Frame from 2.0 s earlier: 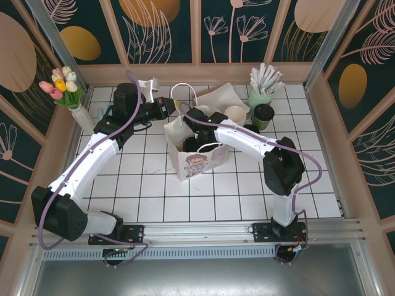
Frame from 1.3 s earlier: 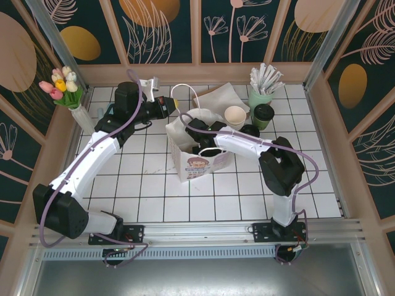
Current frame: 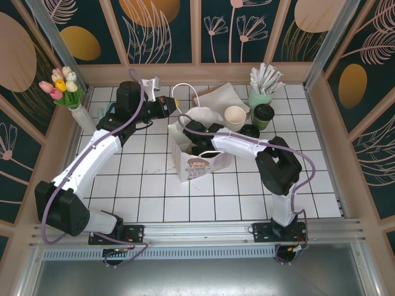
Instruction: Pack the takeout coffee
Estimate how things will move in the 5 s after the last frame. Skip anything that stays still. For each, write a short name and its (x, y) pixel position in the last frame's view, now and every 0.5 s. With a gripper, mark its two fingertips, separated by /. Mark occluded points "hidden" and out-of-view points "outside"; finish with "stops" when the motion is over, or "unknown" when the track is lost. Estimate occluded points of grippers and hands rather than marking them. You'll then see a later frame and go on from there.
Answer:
white printed paper bag: (199, 145) (199, 145) (197, 140) (198, 135) (200, 139) (197, 144) (196, 145) (198, 146) stops
brown cardboard cup carrier: (197, 154) (197, 154) (198, 150) (200, 147) (201, 148) (198, 151) (194, 152) (195, 152) stops
stack of paper cups: (234, 120) (234, 120) (234, 119) (241, 121) (251, 130) (242, 155) (236, 161) (246, 157) (256, 154) (260, 152) (261, 152)
green coffee cup with black lid: (262, 117) (262, 117) (262, 117) (265, 116) (270, 115) (270, 115) (270, 115) (270, 115) (270, 115) hidden hidden
black plastic lid: (249, 133) (249, 133) (249, 133) hidden hidden hidden hidden hidden (272, 144) stops
robot's right gripper: (202, 161)/(207, 161) (201, 161)/(207, 160) (193, 149)/(204, 147) (191, 141)/(207, 137) (192, 149)/(207, 145) (189, 155)/(204, 147) (186, 144)/(203, 133) (203, 115)/(218, 98) (201, 114)/(213, 93) (204, 114)/(208, 94) (203, 114)/(204, 105)

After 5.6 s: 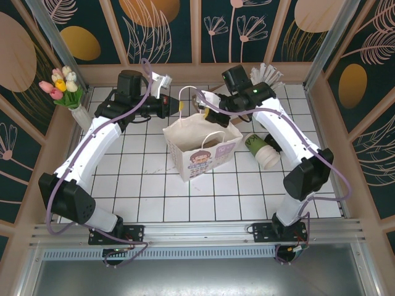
white printed paper bag: (201, 146) (185, 142) (189, 140) (191, 140) (190, 141) (189, 139) stops
brown cardboard cup carrier: (199, 152) (187, 150) (190, 149) (191, 148) (189, 147) (188, 146) stops
stack of paper cups: (262, 152) (262, 151) (260, 151) (260, 152) (260, 152) (260, 152) hidden (261, 150) (261, 150) (260, 148) (256, 141)
robot's left gripper: (182, 104)/(182, 105) (156, 88)/(174, 91) (113, 97)/(136, 87) (114, 105)/(137, 95) (116, 117)/(137, 105) (121, 124)/(140, 111) (140, 149)/(155, 134) (144, 148)/(158, 134) stops
robot's right gripper: (205, 118)/(205, 117) (204, 121)/(205, 121) (207, 125)/(207, 125) (211, 133)/(211, 133) (213, 134)/(213, 134) (212, 132)/(212, 132) (225, 127)/(248, 133) (263, 163)/(277, 176) (256, 151)/(268, 161) (257, 151)/(264, 156) (261, 146)/(262, 146)

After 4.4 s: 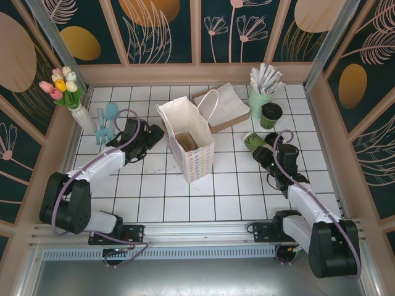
stack of paper cups: (260, 149) (257, 143) (253, 136) (250, 131) (251, 130) (251, 128) (247, 123) (243, 121) stops
black plastic lid: (275, 142) (279, 141) (283, 140) (286, 139) hidden hidden hidden hidden hidden hidden hidden
robot's right gripper: (257, 150)/(266, 157) (261, 148)/(262, 148) (260, 137)/(261, 137) (245, 131)/(246, 131) (248, 136)/(249, 135) (248, 131)/(250, 128) (246, 125)/(246, 124) (243, 124)/(244, 123) (241, 122)/(243, 118) (237, 121)/(247, 103) (275, 104)/(301, 103)

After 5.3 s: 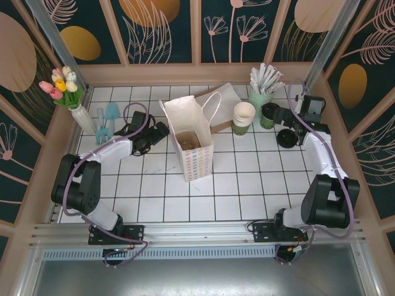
green coffee cup with black lid: (270, 115) (270, 115) (270, 115) (270, 116) (271, 117) (272, 118) (249, 142) (236, 156) (233, 160) (232, 162) (232, 164)
robot's left gripper: (149, 145)/(164, 132) (147, 145)/(163, 132) (146, 145)/(162, 132) (146, 145)/(162, 133) (146, 144)/(162, 131) (146, 144)/(162, 131) (143, 138)/(159, 125) stops
robot's right gripper: (279, 114)/(302, 118) (268, 112)/(287, 114) (266, 108)/(285, 108) (264, 108)/(282, 108) (263, 110)/(281, 111) (266, 113)/(281, 114) (243, 134)/(259, 137) (231, 151)/(247, 153) (224, 159)/(242, 159) (225, 161)/(245, 160) (226, 153)/(248, 157)

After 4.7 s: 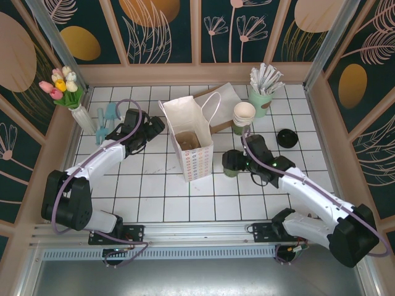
green coffee cup with black lid: (232, 163) (232, 164) (231, 165) (231, 165) (231, 165) (232, 166) (232, 166) (233, 166) (234, 165) (237, 161) (241, 149)
robot's left gripper: (143, 138)/(159, 125) (143, 138)/(159, 125) (141, 139)/(157, 126) (141, 140)/(157, 128) (141, 141)/(158, 129) (142, 141)/(158, 129) (142, 142)/(158, 130) (142, 142)/(158, 130) (142, 142)/(158, 130) (139, 137)/(155, 125) (133, 101)/(151, 90)
robot's right gripper: (227, 158)/(248, 159) (222, 155)/(244, 158) (221, 160)/(244, 163) (221, 161)/(244, 162) (220, 162)/(243, 163) (222, 166)/(245, 166) (221, 163)/(244, 163) (222, 164)/(245, 163) (223, 165)/(245, 164) (227, 160)/(247, 160) (234, 149)/(254, 152)

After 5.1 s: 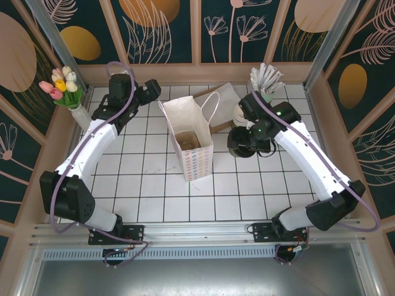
white printed paper bag: (189, 138) (189, 138) (189, 138) (189, 138) (189, 138) (189, 139) (190, 147) stops
brown cardboard cup carrier: (188, 143) (188, 143) (188, 143) (188, 143) (188, 144) (189, 144) (190, 152) (190, 152) hidden hidden hidden
green coffee cup with black lid: (241, 146) (225, 136) (208, 126) (191, 116) (189, 127) (190, 135) (191, 137) (193, 142) (193, 144) (193, 147) (193, 149)
robot's left gripper: (135, 95)/(155, 86) (155, 73)/(174, 80) (161, 80)/(178, 90) (160, 85)/(176, 96) (165, 88)/(176, 96) (169, 98)/(177, 101) (171, 113)/(180, 115) (166, 114)/(175, 115) (163, 112)/(174, 114) (162, 108)/(179, 115) (161, 101)/(180, 111)
robot's right gripper: (234, 146)/(255, 149) (232, 117)/(254, 119) (203, 94)/(225, 90) (188, 120)/(209, 117) (184, 126)/(205, 124) (184, 138)/(204, 135) (182, 139)/(203, 135) (184, 142)/(205, 139) (187, 144)/(207, 140) (186, 152)/(205, 146) (185, 154)/(204, 147)

